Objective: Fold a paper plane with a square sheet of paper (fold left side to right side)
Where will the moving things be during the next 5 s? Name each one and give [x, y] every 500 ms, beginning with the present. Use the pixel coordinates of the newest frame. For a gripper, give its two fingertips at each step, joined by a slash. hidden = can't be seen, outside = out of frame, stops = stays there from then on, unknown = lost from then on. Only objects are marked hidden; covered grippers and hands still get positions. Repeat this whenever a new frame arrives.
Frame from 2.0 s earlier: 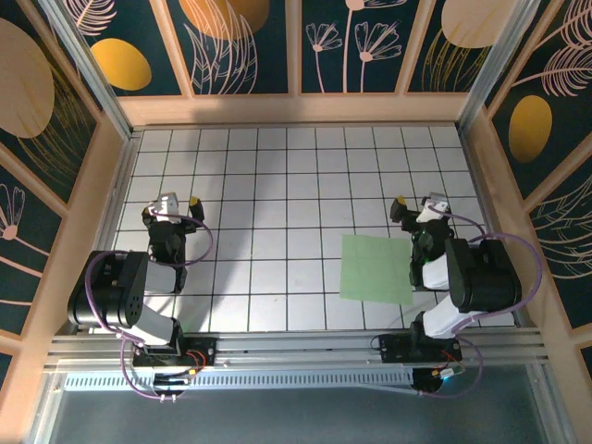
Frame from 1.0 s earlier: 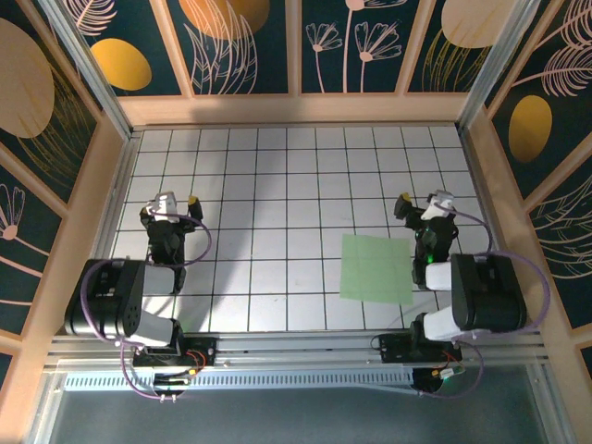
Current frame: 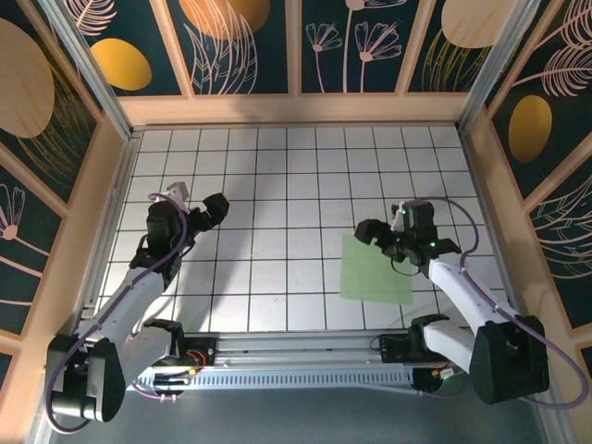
green square paper sheet: [376, 268] [369, 263] [352, 250] [336, 241] [319, 231] [314, 228] [314, 228] [314, 228] [314, 227] [312, 228] [315, 222]
robot's left gripper: [199, 209]/[222, 197] [200, 210]/[223, 198] [198, 210]/[221, 198] [198, 208]/[221, 195] [204, 208]/[225, 196] [260, 222]/[274, 217] [290, 228]/[299, 225] [292, 237]/[300, 234] [292, 238]/[300, 235] [293, 236]/[301, 234] [283, 226]/[296, 222]
robot's right gripper: [358, 232]/[378, 244] [342, 256]/[361, 267] [312, 234]/[329, 242] [285, 219]/[301, 227] [290, 202]/[309, 209] [327, 197]/[353, 203] [319, 201]/[345, 201] [316, 206]/[343, 205] [312, 210]/[338, 208] [309, 221]/[328, 219] [315, 223]/[324, 223]

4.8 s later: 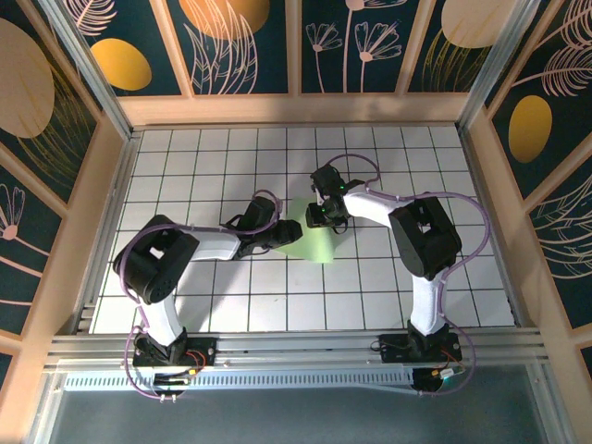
green square paper sheet: [309, 228] [323, 213] [324, 203] [305, 200] [299, 200] [300, 214] [295, 235] [292, 235] [291, 235] [296, 233] [303, 231]
robot's left gripper: [290, 235]/[300, 232] [251, 215]/[266, 207] [257, 196]/[268, 202] [270, 185]/[276, 198] [279, 193]/[279, 193] [281, 201]/[281, 201] [276, 228]/[276, 228] [272, 228]/[272, 228] [271, 228]/[272, 227] [276, 222]/[285, 217] [293, 218]/[304, 212]
robot's right gripper: [312, 223]/[324, 221] [322, 209]/[328, 209] [317, 188]/[320, 187] [298, 200]/[299, 197] [299, 193]/[302, 190] [328, 178]/[343, 177] [340, 200]/[352, 203] [327, 224]/[327, 224] [319, 238]/[319, 238] stops

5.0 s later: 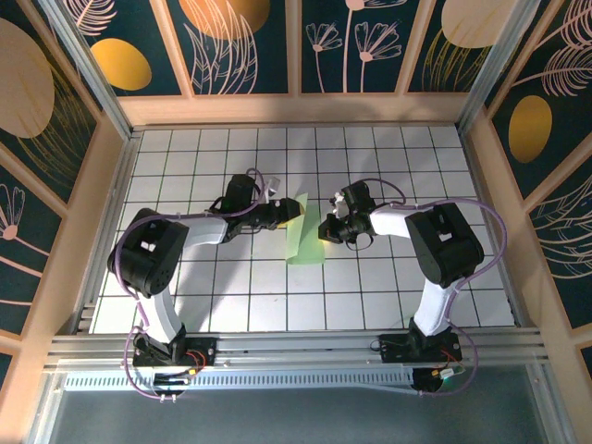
robot's left gripper: [293, 218]/[303, 212] [300, 217]/[305, 215] [301, 220]/[301, 219] [300, 219]/[300, 219] [300, 219]/[300, 219] [292, 215]/[299, 212] [282, 225]/[295, 220] [289, 228]/[302, 224] stops
robot's right gripper: [318, 237]/[319, 237] [318, 237]/[318, 237] [319, 235]/[320, 235] [316, 220]/[329, 226] [306, 226]/[312, 230] [310, 225]/[310, 225] [315, 229]/[315, 230] [315, 231]/[315, 231] [315, 230]/[318, 231] [333, 218]/[343, 222] [336, 220]/[345, 224]

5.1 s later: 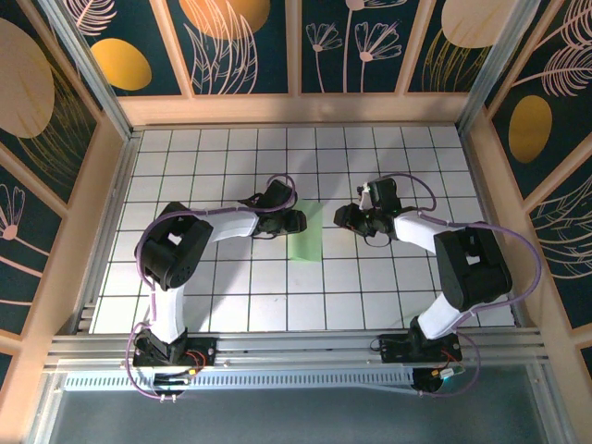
robot's left gripper: [289, 228]/[302, 226] [289, 228]/[302, 226] [289, 228]/[302, 226] [289, 228]/[302, 226] [288, 226]/[304, 225] [281, 210]/[293, 209] [302, 223]/[302, 223] [293, 227]/[293, 227] [287, 226]/[287, 226] [295, 225]/[295, 225] [298, 232]/[298, 232]
robot's right gripper: [335, 220]/[345, 225] [334, 221]/[344, 225] [324, 229]/[326, 230] [315, 236]/[315, 237] stops

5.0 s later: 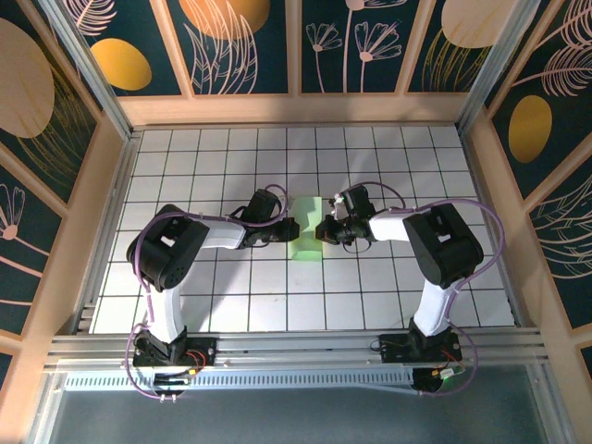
robot's left gripper: [298, 232]/[298, 232] [297, 232]/[297, 232] [297, 232]/[297, 232] [296, 234]/[296, 234] [289, 247]/[289, 247] [290, 234]/[290, 234] [300, 242]/[300, 242] [298, 251]/[298, 251] [296, 260]/[296, 260] [292, 267]/[293, 267] [291, 241]/[292, 241]
robot's right gripper: [316, 238]/[316, 238] [316, 236]/[316, 236] [307, 218]/[307, 218] [306, 224]/[306, 224] stops

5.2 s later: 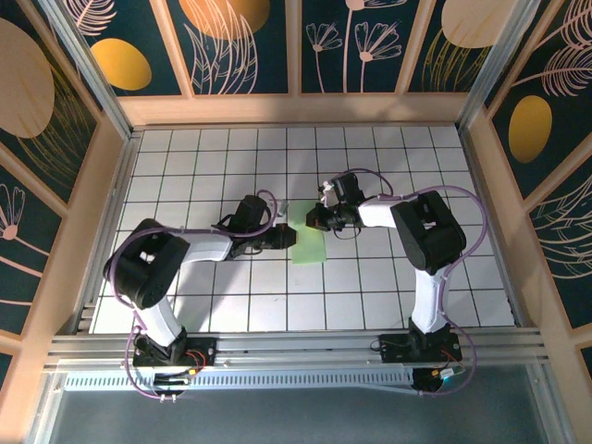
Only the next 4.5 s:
robot's left gripper: [297, 238]/[297, 238] [301, 241]/[301, 241] [301, 242]/[301, 242] [301, 241]/[301, 241] [300, 235]/[300, 235] [299, 226]/[299, 226] [296, 217]/[296, 217] [291, 200]/[291, 200] [280, 199]/[280, 199] [280, 219]/[280, 219]
robot's right gripper: [307, 225]/[307, 225] [307, 225]/[307, 225] [311, 219]/[311, 219] [313, 247]/[314, 248] stops

